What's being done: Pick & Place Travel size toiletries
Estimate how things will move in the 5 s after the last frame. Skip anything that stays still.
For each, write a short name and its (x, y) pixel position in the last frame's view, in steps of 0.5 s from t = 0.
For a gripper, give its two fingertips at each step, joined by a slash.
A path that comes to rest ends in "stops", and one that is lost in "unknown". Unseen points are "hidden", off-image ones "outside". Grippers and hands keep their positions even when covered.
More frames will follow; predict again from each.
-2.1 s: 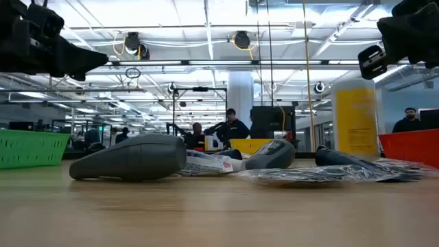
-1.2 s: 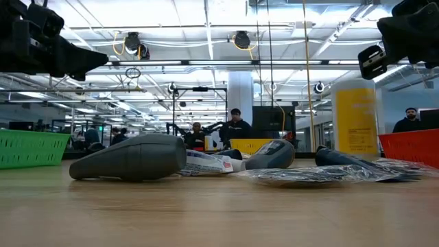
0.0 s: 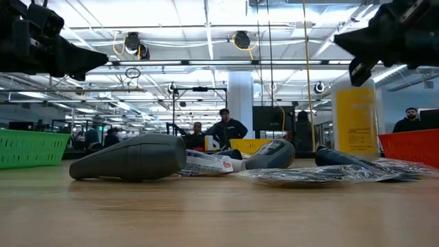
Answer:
robot's right gripper: (337, 57)/(337, 57) (316, 56)/(313, 60) (310, 89)/(298, 109) (349, 112)/(340, 124) (331, 137)/(335, 145) (325, 151)/(327, 154) (327, 155)/(327, 157) (415, 101)/(425, 105) (426, 127)/(438, 126) (414, 139)/(428, 135) (404, 143)/(425, 138)

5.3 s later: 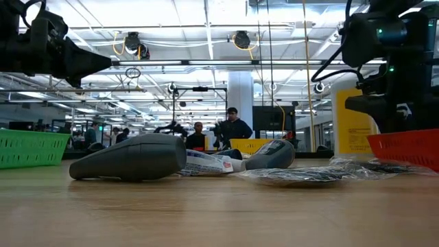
robot's left gripper: (113, 62)/(113, 61) (114, 55)/(113, 53) (143, 53)/(143, 51) (187, 77)/(188, 77) (193, 100)/(195, 99) (209, 98)/(215, 92) (218, 116)/(225, 111) (235, 110)/(240, 104) (223, 120)/(229, 111) (211, 116)/(218, 106) (195, 124)/(202, 116)
robot's right gripper: (395, 144)/(419, 139) (374, 126)/(394, 127) (284, 65)/(290, 74) (273, 93)/(274, 103) (270, 127)/(271, 132) (270, 122)/(270, 127) (277, 118)/(277, 122) (285, 112)/(280, 122) (288, 119)/(274, 131) (278, 125)/(255, 131) (285, 162)/(258, 159)

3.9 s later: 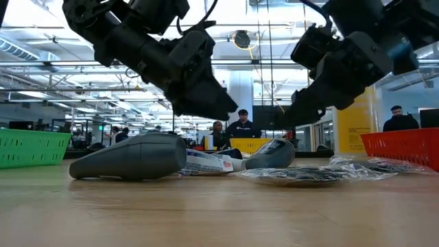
gray labelled bottle: (271, 155) (268, 156) (265, 156) (263, 149) (267, 117) (270, 108) (267, 115) (265, 122) hidden hidden hidden
white toothpaste tube: (207, 163) (204, 163) (201, 163) (198, 163) stops
dark blue tube: (221, 156) (220, 156) (219, 156) (217, 156) (209, 156) stops
robot's left gripper: (228, 117)/(233, 109) (215, 112)/(221, 102) (196, 123)/(203, 116) (176, 133)/(182, 132) (166, 140)/(174, 142) (178, 135)/(187, 135) (178, 98)/(186, 92) (182, 97)/(189, 92) (190, 96)/(195, 91) (216, 83)/(222, 77) (230, 128)/(237, 129)
robot's right gripper: (286, 113)/(274, 127) (287, 125)/(264, 132) (285, 159)/(256, 156) (272, 163)/(262, 162) (271, 108)/(273, 110) (267, 112)/(272, 110) (255, 138)/(257, 134) (261, 144)/(264, 140) (251, 102)/(257, 101) (279, 113)/(280, 117) (292, 115)/(295, 118)

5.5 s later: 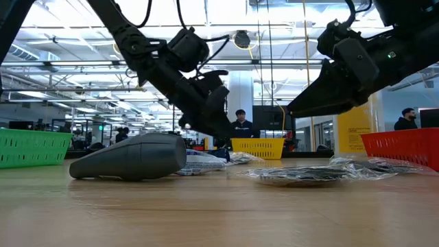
round mirror in clear wrapper: (239, 158) (239, 158) (239, 158) (239, 155) (247, 133) (257, 116) (261, 112) (263, 114) (261, 108) (256, 92) (248, 75)
robot's left gripper: (222, 136)/(232, 133) (212, 146)/(225, 141) (216, 154)/(224, 152) (220, 155)/(221, 154) (242, 103)/(242, 103) (249, 82)/(249, 82) (252, 77)/(252, 77) (254, 72)/(254, 72) (218, 87)/(222, 76) (219, 85)/(222, 59) (233, 65)/(232, 35)
robot's right gripper: (288, 109)/(293, 115) (289, 110)/(293, 115) (287, 112)/(291, 115) (286, 112)/(291, 116) (295, 131)/(303, 135) (286, 110)/(289, 114) (277, 108)/(278, 111) (281, 117)/(281, 117) (282, 118)/(282, 118) (278, 95)/(278, 95) (267, 70)/(267, 70)

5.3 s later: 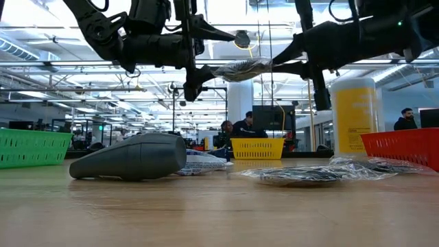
round mirror in clear wrapper: (243, 69) (246, 64) (243, 64) (241, 61) (236, 59) (220, 69) (179, 90) (152, 119) hidden hidden hidden
robot's left gripper: (233, 67)/(233, 38) (230, 77)/(230, 48) (231, 80)/(233, 51) (232, 71)/(231, 40) (233, 67)/(234, 51) (228, 53)/(228, 52) (170, 89)/(170, 88) (157, 126)/(158, 125) (152, 129)/(161, 122) (152, 93)/(160, 85) (177, 72)/(179, 64)
robot's right gripper: (264, 69)/(264, 68) (268, 63)/(267, 63) (261, 61)/(260, 60) (259, 61)/(258, 61) (256, 67)/(255, 65) (261, 73)/(262, 58) (261, 84)/(265, 80) (260, 82)/(265, 79) (260, 83)/(265, 80) (258, 82)/(259, 86) (254, 96)/(256, 102)

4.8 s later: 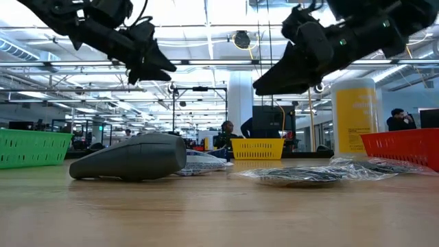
dark blue tube: (209, 156) (209, 156) (209, 156) (209, 156) (209, 156) (209, 156) (209, 156) (208, 157) (206, 157) (210, 148) (216, 125)
robot's left gripper: (174, 77)/(178, 69) (177, 59)/(176, 49) (207, 73)/(204, 62) (206, 113)/(203, 109) (204, 120)/(201, 121) (222, 121)/(224, 120) (209, 146)/(200, 147) (208, 160)/(197, 163) (205, 161)/(201, 160) (214, 146)/(213, 144) (222, 121)/(222, 118)
robot's right gripper: (254, 86)/(256, 91) (254, 124)/(257, 130) (254, 141)/(254, 147) (258, 137)/(258, 142) (268, 138)/(267, 139) (274, 146)/(274, 146) (261, 148)/(264, 144) (260, 145)/(260, 141) (256, 135)/(257, 135) (259, 102)/(259, 101) (259, 113)/(254, 100)

